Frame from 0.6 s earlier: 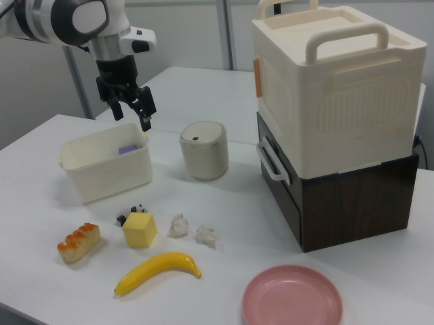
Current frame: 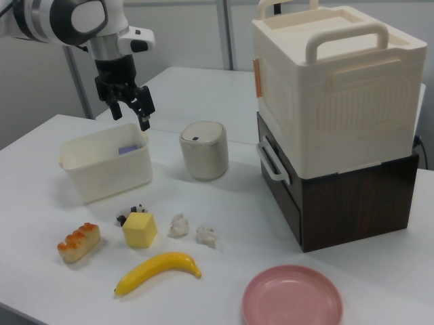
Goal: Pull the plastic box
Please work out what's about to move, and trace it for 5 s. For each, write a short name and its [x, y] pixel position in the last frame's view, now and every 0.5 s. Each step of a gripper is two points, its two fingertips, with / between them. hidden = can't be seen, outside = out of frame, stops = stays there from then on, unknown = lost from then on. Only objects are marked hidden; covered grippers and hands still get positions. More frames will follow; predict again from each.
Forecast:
white plastic box: [106, 162] [106, 162] [106, 162] [106, 162] [106, 162] [106, 162] [106, 162] [106, 165] [107, 168] [110, 171] [114, 174]
purple block: [129, 154] [129, 154] [129, 154] [129, 154] [129, 154] [129, 154] [129, 154] [128, 156] [127, 159] [130, 162] [134, 165]
gripper: [147, 129]/[122, 120] [146, 129]/[121, 120] [144, 130]/[118, 121] [138, 125]/[109, 119] [122, 127]/[90, 132] [120, 132]/[91, 142] [126, 149]/[99, 162] [127, 156]/[101, 170] [128, 159]/[100, 172] [140, 172]/[111, 185] [132, 151]/[102, 162]

